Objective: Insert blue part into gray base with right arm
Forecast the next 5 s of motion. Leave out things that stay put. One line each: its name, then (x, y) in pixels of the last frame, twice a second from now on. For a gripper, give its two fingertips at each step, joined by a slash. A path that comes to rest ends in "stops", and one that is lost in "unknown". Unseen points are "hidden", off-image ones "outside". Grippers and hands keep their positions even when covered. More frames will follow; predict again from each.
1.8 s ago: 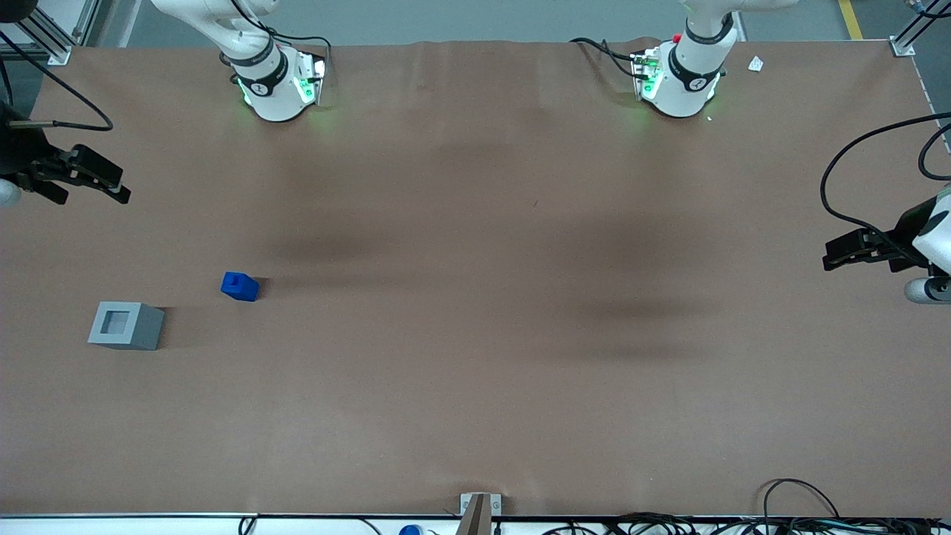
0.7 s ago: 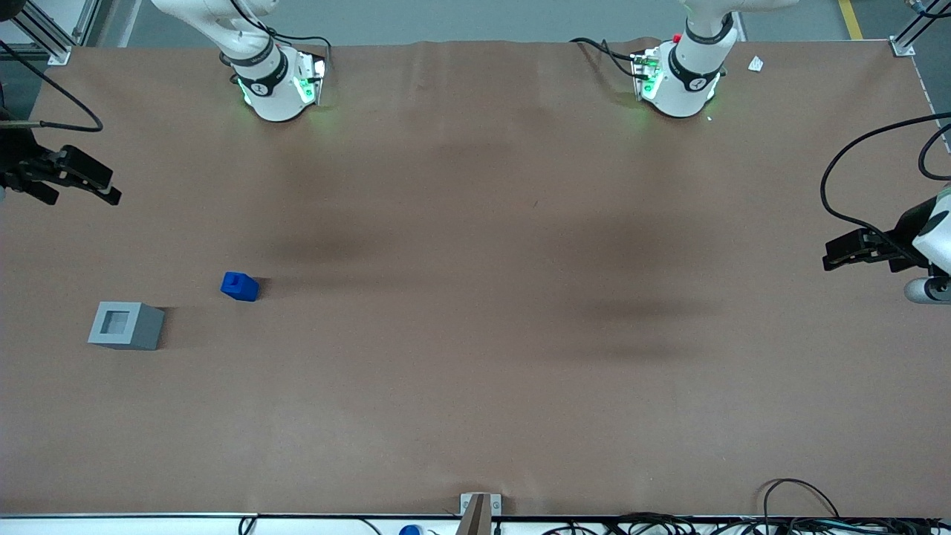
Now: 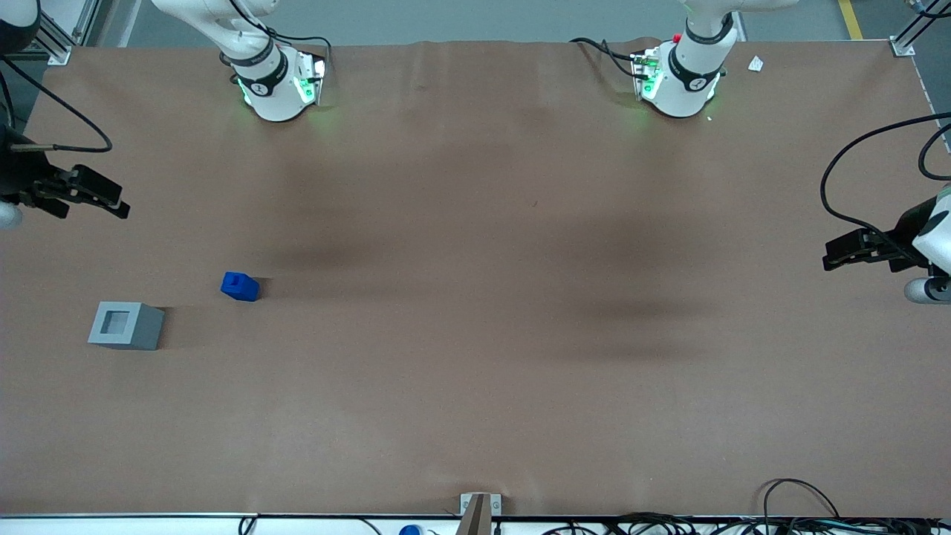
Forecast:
gripper: (70, 213)/(126, 213) (97, 233)/(152, 230) (121, 265)/(171, 264) (132, 274)/(177, 277) (153, 281)/(195, 285) (185, 284)/(225, 291) (208, 279)/(246, 285) (211, 277)/(247, 283) (219, 277)/(249, 282) (223, 280)/(242, 283) (218, 281)/(237, 284)

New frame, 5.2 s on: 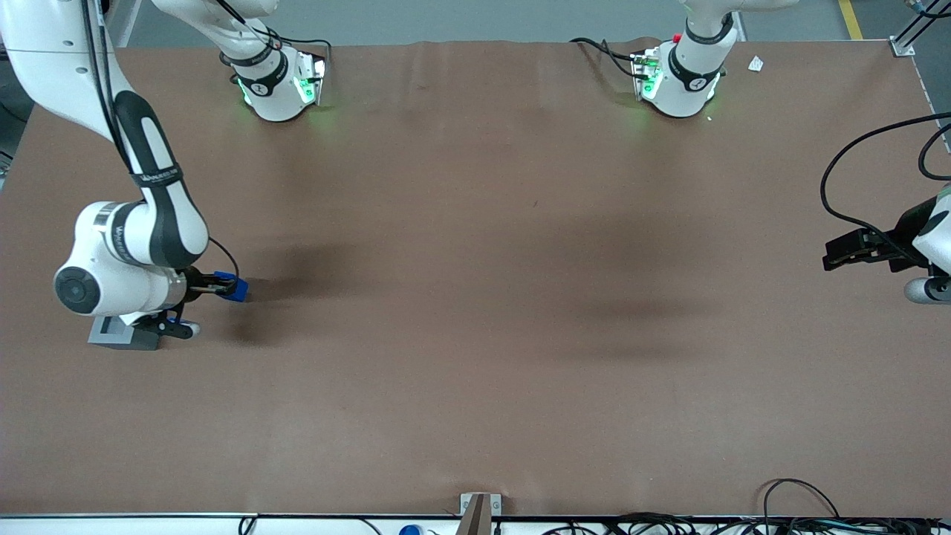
blue block part: (229, 287) (180, 292) (139, 287) (121, 296) (104, 305) (98, 309) (101, 312) stops
gripper: (213, 279)/(232, 283) (163, 285)/(185, 289) (115, 279)/(138, 283) (82, 288)/(105, 292) (81, 298)/(104, 301) (76, 301)/(99, 304) (78, 304)/(101, 307) stops

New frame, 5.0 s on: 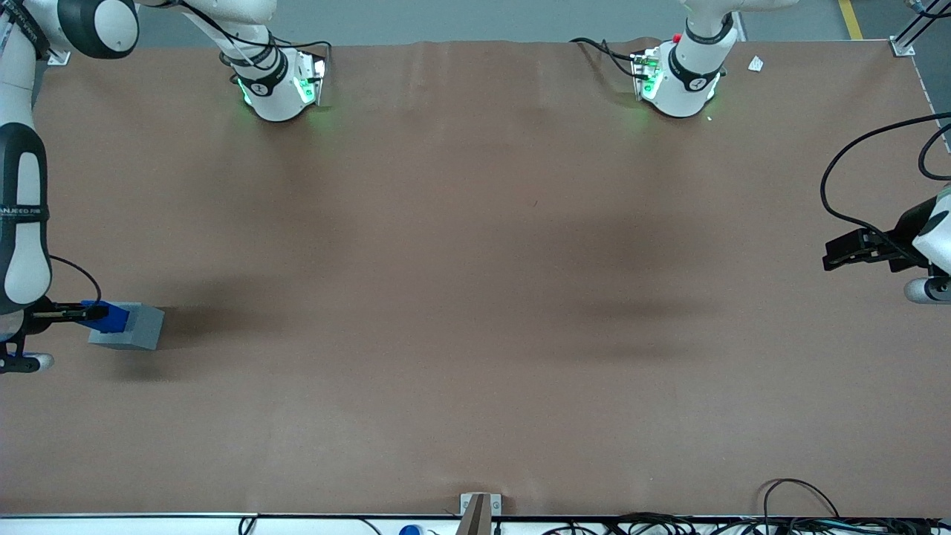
gripper: (83, 310)/(106, 311) (84, 312)/(107, 313) (87, 313)/(109, 313) (72, 314)/(114, 315) (71, 310)/(113, 311) (46, 299)/(92, 300) (10, 258)/(66, 258) outside/(61, 220) (20, 178)/(82, 171) (46, 143)/(104, 135) (39, 146)/(99, 140)

